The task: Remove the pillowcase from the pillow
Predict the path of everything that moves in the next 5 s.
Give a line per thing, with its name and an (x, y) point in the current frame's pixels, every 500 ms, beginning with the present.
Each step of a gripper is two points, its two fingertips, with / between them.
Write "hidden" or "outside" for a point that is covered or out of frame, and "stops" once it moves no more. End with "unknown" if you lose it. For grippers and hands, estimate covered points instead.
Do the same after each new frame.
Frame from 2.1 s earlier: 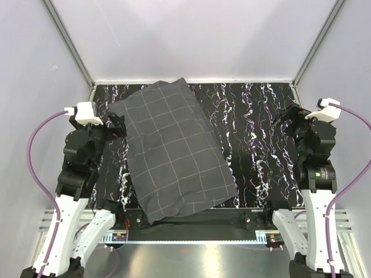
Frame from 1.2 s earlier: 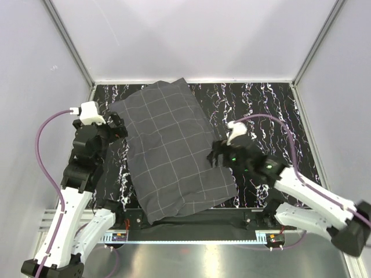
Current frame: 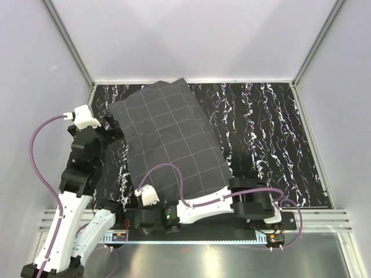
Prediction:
gray checked pillowcase: (172, 152) (171, 139) (171, 124) (171, 110) (171, 111) (170, 111) (168, 113) (166, 116) (164, 116) (163, 118) (163, 120)
robot's left gripper: (95, 129)/(117, 121) (95, 128)/(118, 121) (114, 119)/(134, 116) (159, 132)/(178, 135) (166, 131)/(185, 130) (160, 127)/(179, 122) (162, 127)/(162, 127) (158, 125)/(158, 125) (157, 115)/(158, 115) (156, 117)/(156, 117) (146, 118)/(146, 118)
robot's right gripper: (146, 223)/(161, 213) (168, 203)/(168, 203) (185, 117)/(185, 117) (182, 93)/(182, 93) (177, 97)/(177, 97) (170, 110)/(170, 110) (179, 114)/(179, 114) (200, 113)/(220, 110) (175, 152)/(190, 142) (172, 146)/(187, 138) (190, 125)/(190, 125)

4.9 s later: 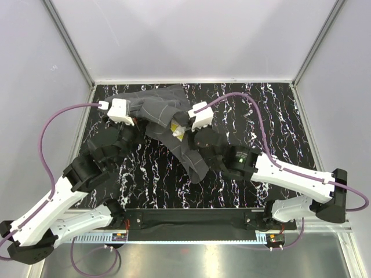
gray checked pillowcase: (162, 120) (173, 122) (173, 120) (173, 116) (173, 118) (172, 118) (171, 119) (170, 119) (177, 120) (187, 122) (185, 120)
cream and yellow pillow: (165, 120) (177, 124) (180, 125) (182, 122) (182, 123) (182, 124) (181, 125) (180, 125) (188, 126) (194, 128) (191, 126)
robot's left gripper: (146, 119)/(147, 119) (143, 113)/(144, 113) (155, 98)/(155, 98) (161, 93)/(161, 93) (161, 95)/(161, 95) (162, 96)/(162, 97) (161, 98)/(161, 98) (162, 99)/(162, 99) (163, 96)/(163, 96) (151, 90)/(151, 90) (145, 86)/(145, 86)
robot's right gripper: (189, 127)/(189, 127) (222, 96)/(222, 96) (217, 111)/(237, 104) (197, 141)/(209, 130) (191, 134)/(203, 122) (188, 132)/(202, 119) (185, 129)/(199, 116) (186, 124)/(186, 124) (198, 124)/(198, 124) (209, 133)/(209, 133) (208, 136)/(208, 136)

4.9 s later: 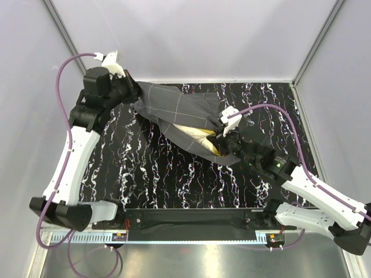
gray checked pillowcase: (185, 120) (187, 122) (190, 123) (194, 127) (193, 127) (186, 118) (185, 120) (185, 121) (186, 122) (190, 125) (193, 130)
cream and yellow pillow: (191, 127) (190, 129) (189, 131) (190, 135) (191, 133) (189, 121) (188, 123) (187, 124) (186, 124) (183, 124) (184, 127)
robot's left gripper: (143, 87)/(143, 87) (154, 79)/(154, 79) (165, 63)/(165, 63) (156, 90)/(166, 90) (124, 109)/(147, 108) (122, 110)/(145, 117) (144, 111)/(163, 128) (147, 110)/(163, 123) (155, 108)/(155, 108) (154, 87)/(154, 87) (154, 93)/(154, 93)
robot's right gripper: (209, 136)/(209, 136) (201, 137)/(201, 137) (186, 141)/(186, 141) (186, 150)/(186, 150) (201, 132)/(201, 132) (201, 119)/(201, 119) (200, 123)/(200, 123) (197, 125)/(197, 125) (197, 127)/(197, 127) (197, 134)/(197, 134) (208, 131)/(208, 131)

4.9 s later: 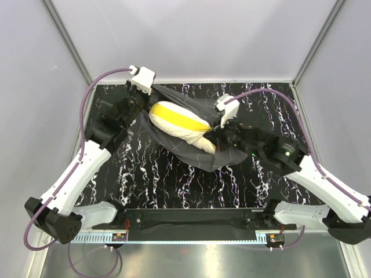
gray checked pillowcase: (192, 129) (196, 138) (198, 131) (197, 128) (197, 133) (198, 136) (198, 138) (196, 133) (188, 130) (184, 126) (182, 126)
cream and yellow pillow: (183, 126) (185, 130) (187, 119) (185, 115) (184, 121) (184, 126) (185, 128) (186, 122) (181, 124) stops
robot's left gripper: (152, 86)/(152, 86) (156, 109)/(156, 109) (138, 108)/(159, 115) (127, 105)/(150, 121) (153, 103)/(166, 127) (158, 101)/(170, 126) (169, 118)/(170, 120) (165, 112)/(166, 113) (159, 111)/(160, 112) (157, 110)/(157, 111) (152, 110)/(153, 110)
robot's right gripper: (205, 133)/(205, 133) (208, 129)/(208, 129) (216, 117)/(216, 117) (210, 112)/(210, 112) (206, 121)/(206, 121) (207, 130)/(207, 130) (205, 129)/(205, 129) (203, 108)/(225, 96) (212, 118)/(233, 111) (207, 133)/(227, 127) (228, 131)/(228, 131)

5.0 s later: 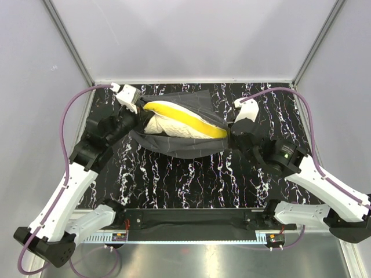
gray checked pillowcase: (181, 126) (177, 132) (170, 135) (165, 130) (168, 127) (168, 130) stops
cream and yellow pillow: (182, 122) (179, 120) (177, 116) (177, 108) (182, 99) (187, 109) (190, 108) (191, 109) (191, 110) (188, 118) (188, 112)
robot's left gripper: (152, 110)/(153, 111) (142, 106)/(143, 107) (141, 96)/(142, 97) (137, 88)/(138, 88) (145, 85)/(146, 85) (156, 91)/(157, 92) (158, 89)/(159, 90) (159, 90)/(160, 91) (159, 91)/(160, 92) (160, 90)/(160, 90) (133, 83)/(153, 91)
robot's right gripper: (229, 131)/(229, 131) (239, 129)/(239, 129) (227, 136)/(227, 136) (224, 134)/(245, 136) (245, 117)/(269, 107) (194, 108)/(210, 88) (188, 117)/(201, 96) (192, 110)/(206, 88) (187, 114)/(200, 93) (187, 124)/(191, 116) (196, 109)/(196, 109)

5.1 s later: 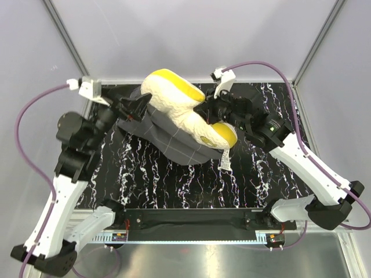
gray checked pillowcase: (170, 130) (185, 119) (189, 122) (192, 128) (203, 137) (205, 154) (193, 144) (203, 112) (208, 116) (210, 124) (211, 124)
cream and yellow pillow: (188, 111) (194, 99) (197, 105) (203, 108) (211, 105) (205, 89) (198, 70) (210, 61) (208, 71) (208, 78) (212, 78)
robot's left gripper: (131, 85)/(151, 93) (137, 96)/(157, 96) (163, 96)/(163, 96) (158, 96)/(158, 96) (170, 100)/(170, 100) (182, 113)/(182, 113) (165, 114)/(179, 115) (134, 110)/(154, 108) (159, 114)/(176, 118) (173, 128)/(188, 128) (185, 132)/(195, 131)
robot's right gripper: (197, 107)/(197, 107) (199, 97)/(199, 97) (200, 105)/(200, 104) (208, 107)/(208, 107) (221, 104)/(221, 103) (195, 68)/(195, 67) (196, 42)/(196, 42) (212, 32)/(212, 32) (204, 49)/(204, 49) (211, 55)/(212, 55) (210, 61)/(210, 61)

